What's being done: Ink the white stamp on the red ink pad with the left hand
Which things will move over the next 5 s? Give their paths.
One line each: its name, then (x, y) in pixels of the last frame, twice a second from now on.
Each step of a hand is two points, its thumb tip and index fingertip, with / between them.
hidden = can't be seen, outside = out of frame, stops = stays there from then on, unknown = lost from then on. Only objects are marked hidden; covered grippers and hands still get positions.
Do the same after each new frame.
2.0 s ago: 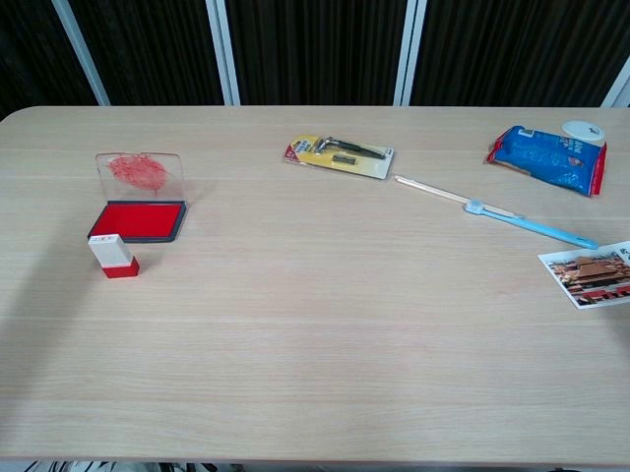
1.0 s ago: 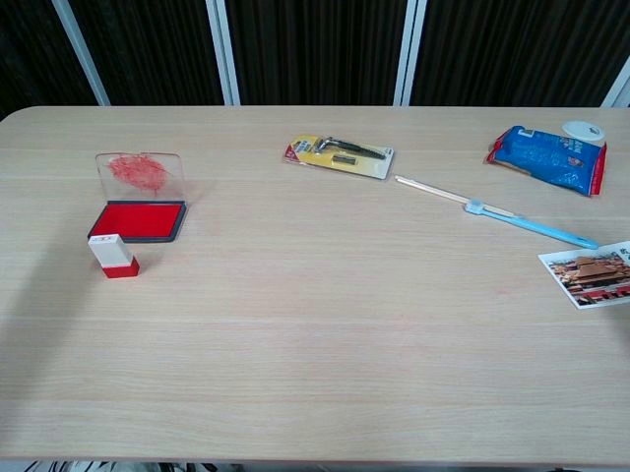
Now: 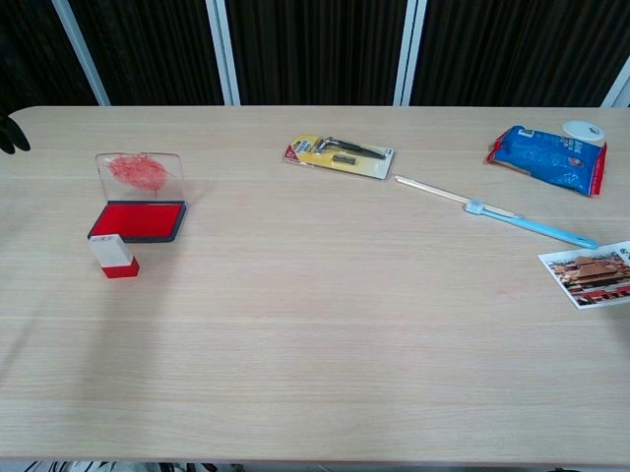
white stamp with red base: (114, 257) (114, 257) (114, 257) (114, 257) (114, 257) (114, 257) (113, 252) (110, 225) (107, 188) (122, 200) (126, 210)
left robot hand: (0, 199)/(28, 149) (67, 236)/(96, 187) (90, 255)/(111, 211) (105, 264)/(122, 230) (110, 265)/(123, 239) (111, 260)/(120, 240) (112, 252)/(119, 236) (110, 225)/(118, 209) (107, 187)/(115, 173) (123, 200)/(131, 187) (127, 211)/(135, 199)

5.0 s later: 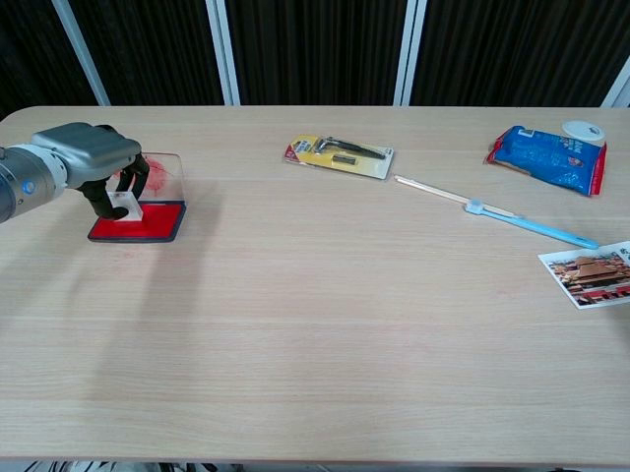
robot's left hand: (129, 191) (129, 187) (131, 191) (132, 194) (132, 197) (131, 199) (130, 200) (128, 200) (128, 204) (132, 197) (124, 176)

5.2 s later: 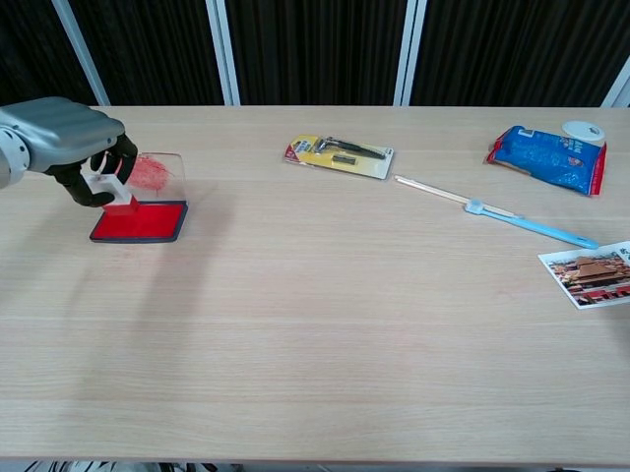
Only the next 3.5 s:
white stamp with red base: (112, 195) (94, 234) (102, 252) (103, 254) (102, 256) stops
left robot hand: (113, 198)/(120, 183) (96, 237)/(105, 222) (103, 256)/(112, 240) (104, 258)/(114, 242) (99, 255)/(113, 240) (83, 264)/(129, 213) outside outside

